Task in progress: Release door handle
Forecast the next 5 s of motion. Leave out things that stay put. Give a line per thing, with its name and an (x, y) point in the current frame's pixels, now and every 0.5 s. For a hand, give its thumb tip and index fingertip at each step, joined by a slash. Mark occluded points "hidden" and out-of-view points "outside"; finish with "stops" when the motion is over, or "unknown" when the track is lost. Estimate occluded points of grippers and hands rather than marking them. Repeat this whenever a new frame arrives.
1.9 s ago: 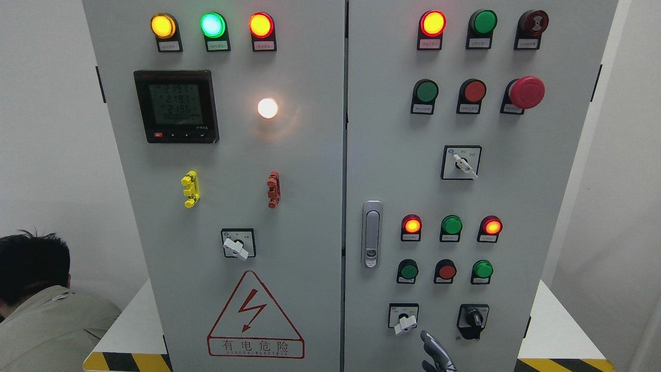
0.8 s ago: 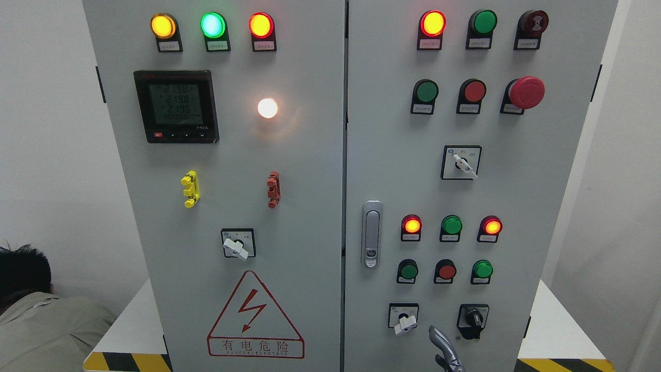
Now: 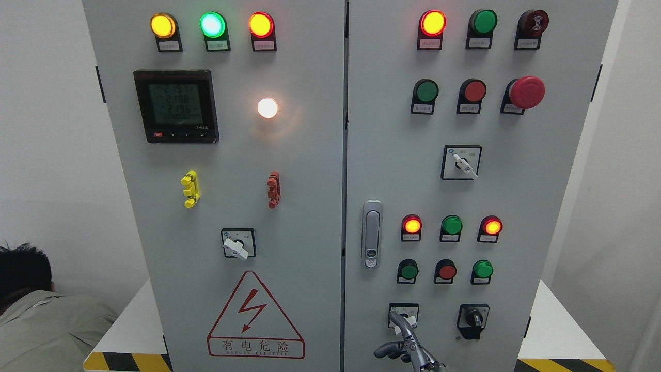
grey five-fingered robot hand: (365, 371)/(393, 314) (349, 353)/(375, 291) (340, 328)/(365, 270) (340, 317)/(365, 262) (338, 314)/(364, 259) (340, 311)/(365, 257) (341, 308)/(368, 255) stops

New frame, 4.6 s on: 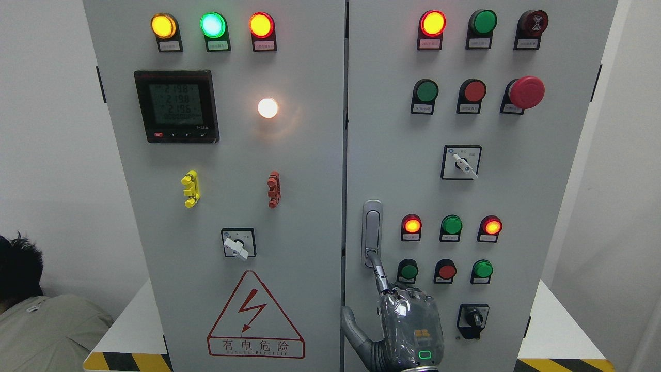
grey five-fingered robot hand: (346, 309)/(371, 253) (345, 310)/(371, 254) (344, 312)/(370, 257) (344, 315)/(370, 259) (345, 317)/(370, 261) (345, 319)/(370, 263) (346, 320)/(371, 265) (346, 320)/(371, 265) (346, 322)/(369, 280) (346, 325)/(367, 304) (347, 312)/(374, 304)

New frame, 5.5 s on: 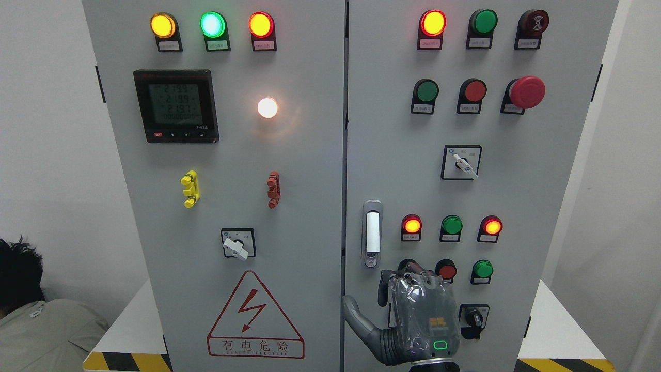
grey five-fingered robot hand: (348, 299)/(382, 303) (351, 282)/(384, 285) (353, 270)/(386, 272) (356, 259)/(388, 263) (360, 253)/(390, 258) (362, 252)/(391, 257) (365, 251)/(392, 258) (367, 250)/(395, 258) (370, 248)/(399, 256) (374, 247)/(403, 255) (378, 246)/(407, 255)

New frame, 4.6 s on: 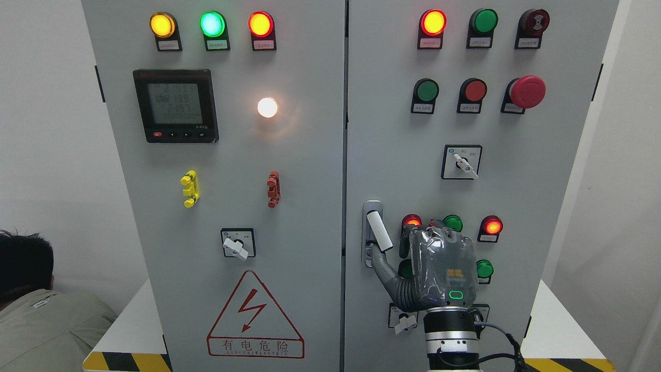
grey five-fingered robot hand: (375, 247)/(404, 255) (379, 246)/(408, 254) (384, 245)/(411, 254) (387, 245)/(414, 253) (389, 244)/(416, 252) (391, 242)/(418, 250) (393, 239)/(419, 246) stops

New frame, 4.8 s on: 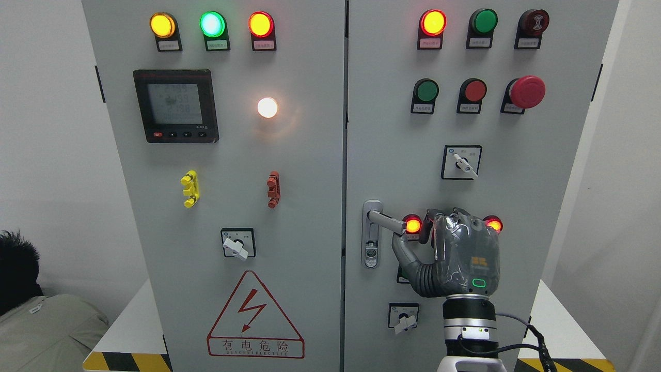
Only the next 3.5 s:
grey five-fingered robot hand: (397, 236)/(423, 242) (397, 240)/(423, 249) (397, 245)/(422, 256) (395, 267)/(418, 274) (405, 284)/(425, 276) (432, 286)/(452, 251) (459, 284)/(489, 224) (467, 284)/(504, 218)

